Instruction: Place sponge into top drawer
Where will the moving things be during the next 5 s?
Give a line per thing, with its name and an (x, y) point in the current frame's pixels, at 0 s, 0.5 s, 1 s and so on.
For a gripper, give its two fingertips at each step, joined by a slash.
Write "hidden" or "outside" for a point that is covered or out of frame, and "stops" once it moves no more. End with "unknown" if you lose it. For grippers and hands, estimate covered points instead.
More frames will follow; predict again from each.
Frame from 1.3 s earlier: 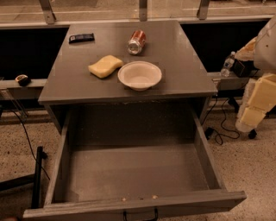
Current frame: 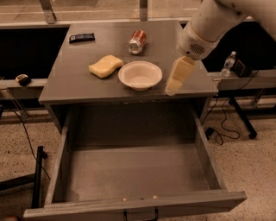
yellow sponge: (106, 66) (106, 66) (106, 66) (104, 67) (101, 67) (97, 68) (95, 68) (98, 73) (122, 88) (144, 113) (150, 130)
white paper bowl: (140, 76) (140, 76) (140, 76) (140, 76) (140, 76) (140, 76) (140, 76) (140, 76) (154, 79) stops
robot gripper with yellow fingers: (169, 93)/(178, 49) (148, 86)/(159, 47) (126, 78)/(141, 46) (108, 74)/(125, 47) (100, 77)/(112, 54) (92, 80)/(99, 61) (90, 81)/(92, 65) (98, 86)/(98, 68) (127, 105)/(122, 82) (153, 129)/(142, 103) (159, 145)/(146, 118)

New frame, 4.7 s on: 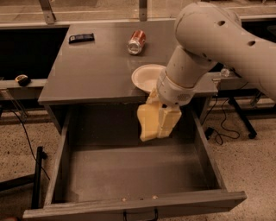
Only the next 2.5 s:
yellow sponge: (151, 121) (149, 135) (147, 148) (147, 154) (147, 155) (149, 163)
robot gripper with yellow fingers: (161, 136)/(148, 110) (158, 150)/(145, 122) (155, 163)/(142, 134) (154, 168)/(142, 140) (153, 170)/(142, 141) (158, 177)/(141, 132)

